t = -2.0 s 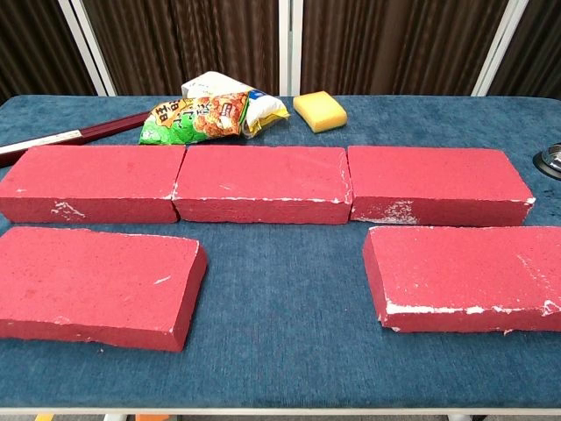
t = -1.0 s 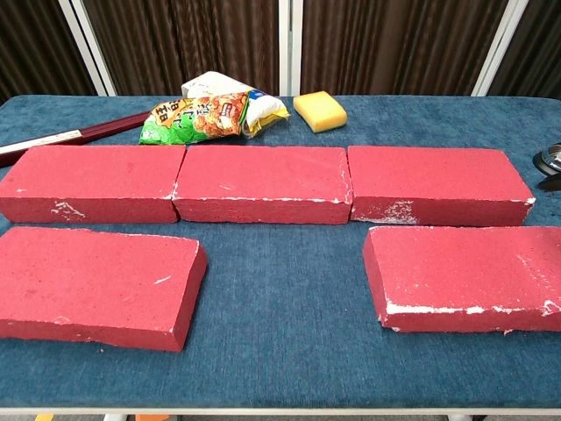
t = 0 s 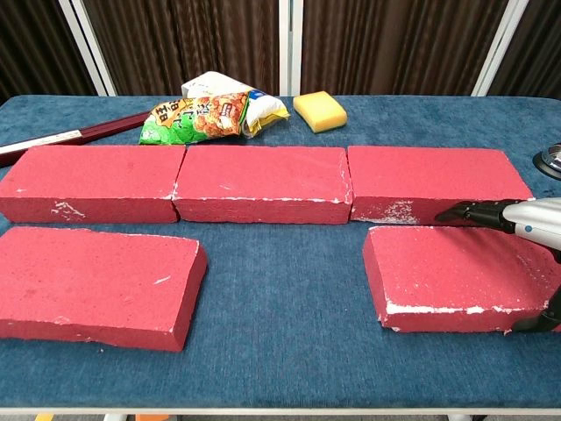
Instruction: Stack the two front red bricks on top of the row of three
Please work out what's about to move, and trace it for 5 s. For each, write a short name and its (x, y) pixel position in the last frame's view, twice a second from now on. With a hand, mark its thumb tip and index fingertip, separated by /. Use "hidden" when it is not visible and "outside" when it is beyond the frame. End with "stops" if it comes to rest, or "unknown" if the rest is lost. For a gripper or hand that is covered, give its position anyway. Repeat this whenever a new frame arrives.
red foam brick: (480, 277) (478, 276) (478, 275) (476, 272) (478, 255) (440, 165) (353, 110) (336, 150) (330, 157) (328, 156) (325, 158)
right robot hand: (511, 328)/(435, 218) (496, 330)/(422, 220) (487, 329)/(418, 220) (480, 325)/(415, 218) (484, 308)/(420, 192) (446, 217)/(383, 100) (348, 148)/(295, 58) (329, 184)/(282, 104) (322, 191)/(282, 111) (318, 190)/(283, 111) (316, 192)/(281, 115)

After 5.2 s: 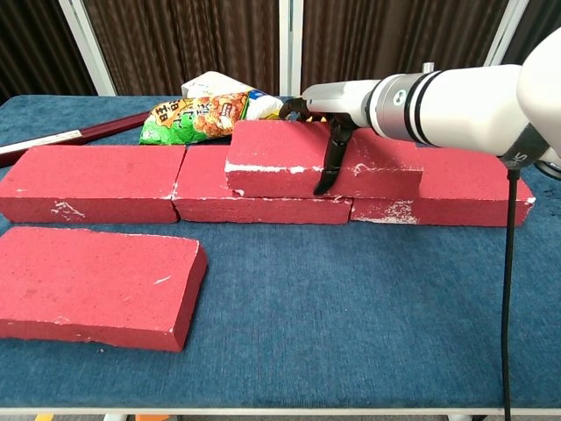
red foam brick: (89, 287) (89, 287) (89, 287) (89, 287) (89, 287) (89, 287) (90, 287) (90, 285) (90, 285) (93, 280) (74, 244)
right robot hand: (315, 193)/(280, 117) (316, 197)/(280, 121) (309, 189)/(274, 107) (327, 160)/(288, 68) (441, 86)/(430, 0) outside outside outside outside outside outside
left robot hand: outside outside outside outside outside (9, 293)/(84, 179) (46, 327)/(118, 211) (50, 336)/(121, 225) (54, 336)/(125, 229) (60, 332)/(127, 224) (31, 301)/(105, 183)

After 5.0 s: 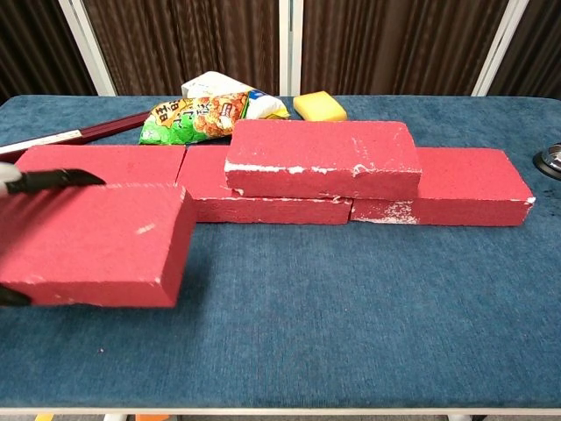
red foam brick: (74, 244) (45, 166) (70, 142) (96, 146) (115, 151) (126, 153) (130, 153) (134, 154) (136, 155) stops
left robot hand: (31, 301)/(105, 183) (13, 211)/(76, 117) (50, 178)/(103, 101) (83, 180)/(131, 106) (103, 183)/(150, 112) (114, 184)/(160, 115) (119, 183)/(164, 115) (123, 184)/(167, 115) (125, 186)/(169, 118) stops

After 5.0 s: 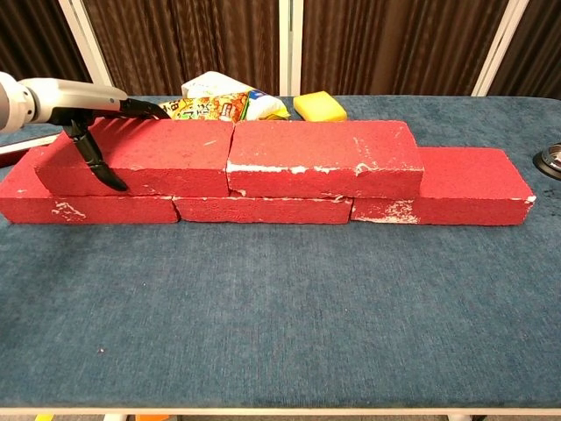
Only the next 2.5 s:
left robot hand: (127, 189)/(171, 120) (125, 189)/(172, 119) (124, 187)/(172, 118) (124, 183)/(171, 114) (123, 174)/(170, 103) (120, 166)/(169, 92)

